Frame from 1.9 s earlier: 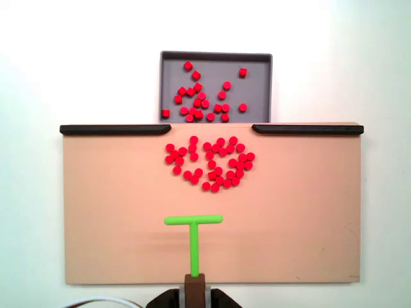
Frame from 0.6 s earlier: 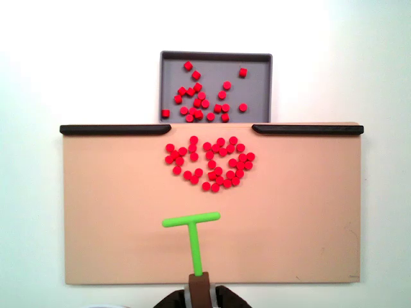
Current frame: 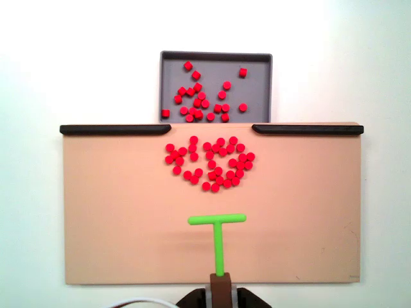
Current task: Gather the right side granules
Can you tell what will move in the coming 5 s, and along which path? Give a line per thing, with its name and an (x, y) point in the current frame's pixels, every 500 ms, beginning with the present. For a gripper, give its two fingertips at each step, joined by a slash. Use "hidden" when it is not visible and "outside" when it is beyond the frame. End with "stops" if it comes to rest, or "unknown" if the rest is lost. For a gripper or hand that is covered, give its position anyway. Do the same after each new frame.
green T-shaped pusher with brown handle: (219, 257) (241, 257) (271, 258) (301, 259) (302, 235) (303, 210) (303, 192) (301, 184) (297, 179) (287, 179) (279, 178)
black robot gripper: (205, 290)/(238, 289) (227, 289)/(259, 289) (273, 288)/(296, 275) (319, 287)/(334, 260) (320, 260)/(333, 232) (322, 234)/(333, 205) (320, 214)/(331, 185) (320, 205)/(329, 176) (316, 200)/(325, 170) (305, 200)/(314, 170) (297, 199)/(306, 169)

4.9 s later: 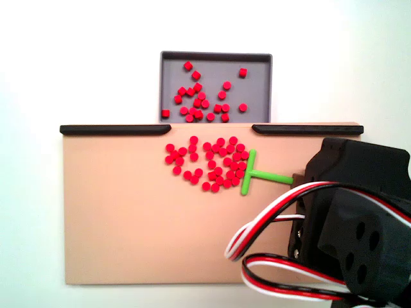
green T-shaped pusher with brown handle: (281, 178) (275, 178) (273, 177) (271, 176) (267, 175) (278, 191) (279, 209) (226, 218) (206, 228) (199, 229) (206, 229)
black robot gripper: (299, 200)/(307, 169) (293, 198)/(301, 168) (291, 198)/(299, 168) (289, 197)/(296, 167) (285, 195)/(293, 165) (293, 216)/(307, 187) (287, 238)/(309, 215) (214, 245)/(242, 243) (186, 253)/(217, 258) (182, 256)/(213, 259) (191, 258)/(223, 258)

